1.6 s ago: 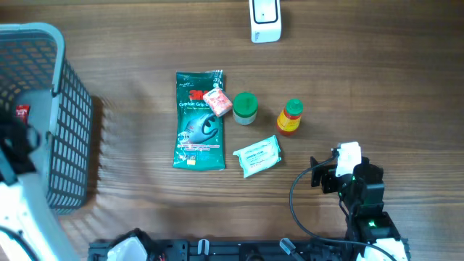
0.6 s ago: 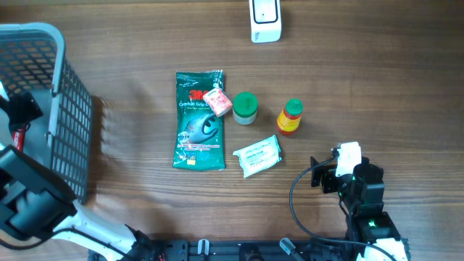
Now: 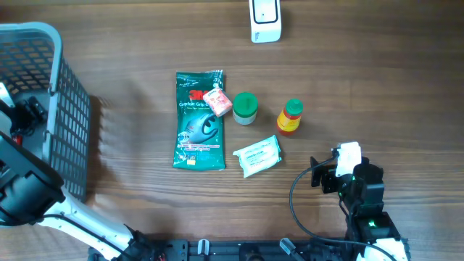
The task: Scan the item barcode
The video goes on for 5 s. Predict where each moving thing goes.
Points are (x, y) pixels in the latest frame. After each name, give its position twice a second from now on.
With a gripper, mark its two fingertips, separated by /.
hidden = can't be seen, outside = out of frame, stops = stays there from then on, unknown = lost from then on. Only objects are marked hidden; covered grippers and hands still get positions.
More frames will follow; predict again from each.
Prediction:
red Nescafe stick sachet: (18, 132) (10, 116) (62, 81) (193, 83) (268, 117) (268, 127) stops
robot's left gripper: (10, 129)/(41, 113) (33, 123)/(33, 123) (10, 24)/(11, 24) (244, 96)/(244, 96) (277, 107)/(280, 108) (263, 90)/(264, 91) (135, 144)/(181, 152) (109, 175)/(157, 179) stops
robot's right gripper: (312, 159)/(345, 154) (312, 159)/(345, 154) (312, 159)/(345, 154) (312, 159)/(345, 154) (312, 159)/(345, 154) (312, 159)/(345, 154) (315, 159)/(349, 152) (311, 154)/(344, 145) (296, 151)/(295, 177) (302, 137)/(288, 167) (320, 110)/(326, 139)

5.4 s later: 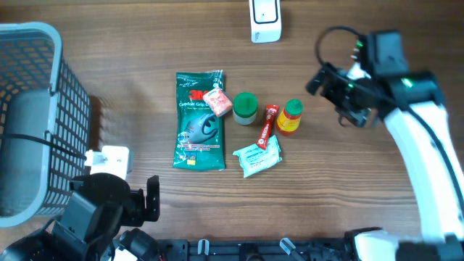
red sauce bottle with yellow label and green cap: (289, 118) (291, 119) (299, 123) (305, 116) (302, 99) (302, 99) (302, 99) (296, 110) (289, 119) (289, 145) (308, 72)
robot's right gripper: (305, 86)/(336, 107) (285, 106)/(313, 117) (297, 114)/(311, 113) (290, 91)/(319, 78) (286, 74)/(324, 69) (290, 88)/(321, 87) (291, 107)/(319, 110) (290, 119)/(305, 122) (285, 137)/(293, 135) (288, 177)/(295, 170) (293, 101)/(309, 93)

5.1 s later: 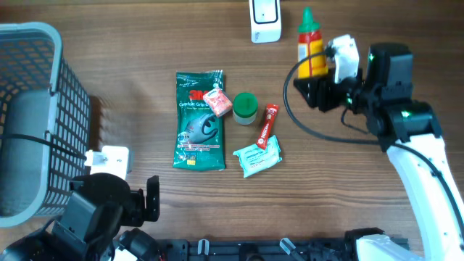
red sauce bottle with yellow label and green cap: (312, 52) (312, 22) hidden hidden hidden hidden hidden hidden hidden hidden hidden
robot's right gripper: (298, 78)/(316, 72) (301, 43)/(321, 36) (287, 12)/outside (294, 22)/(307, 7) outside outside (415, 42)/(430, 74) (256, 81)/(286, 98) (241, 84)/(258, 118) (243, 91)/(256, 124) (239, 89)/(253, 117)

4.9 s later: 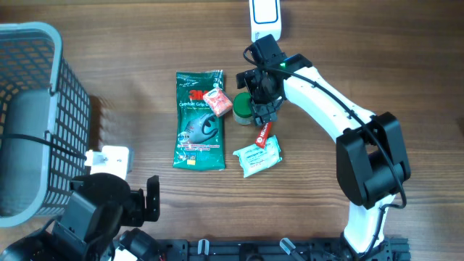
small jar with green lid: (245, 108) (238, 126) (235, 149) (234, 149) (239, 151) (244, 153) (244, 154) (242, 152) stops
light teal wipes packet: (258, 157) (259, 157) (261, 158) (261, 158) (264, 159) (267, 160) stops
robot's right gripper: (240, 89)/(252, 120) (244, 93)/(262, 110) (242, 104)/(272, 119) (234, 126)/(268, 132) (221, 143)/(252, 138) (223, 144)/(252, 122) (236, 117)/(257, 149) (235, 140)/(249, 164) (230, 130)/(258, 152) (227, 127)/(260, 141) (229, 145)/(251, 156)

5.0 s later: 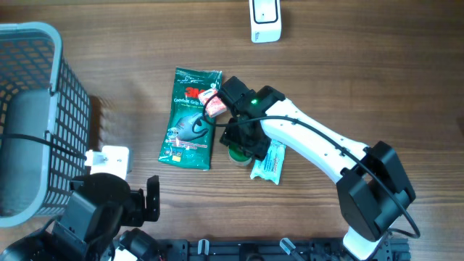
small jar with green lid: (241, 151) (254, 142) (253, 141) (252, 141) (256, 138) (278, 126) (299, 115) (297, 113) (296, 112) stops
robot's right gripper: (230, 145)/(251, 155) (248, 138)/(277, 116) (247, 111)/(265, 143) (244, 123)/(255, 155) (240, 130)/(256, 147) (290, 104)/(315, 115) (297, 95)/(320, 122) (297, 94)/(311, 125) (287, 105)/(300, 128) (281, 109)/(306, 117) (282, 102)/(313, 113)

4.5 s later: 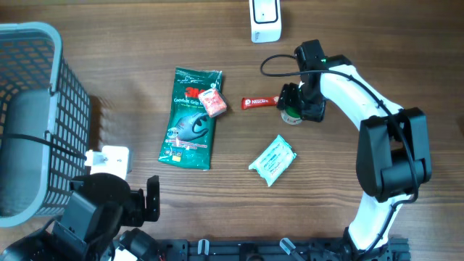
small jar with green lid: (294, 110) (294, 111) (295, 112) (279, 133) (252, 161) (260, 118) hidden hidden hidden hidden hidden
robot's right gripper: (281, 109)/(306, 117) (282, 102)/(313, 113) (286, 107)/(305, 116) (274, 118)/(295, 126) (237, 163)/(260, 164) (250, 88)/(271, 91) outside outside (435, 11)/outside (440, 75)/(460, 92) (419, 64)/(440, 88)

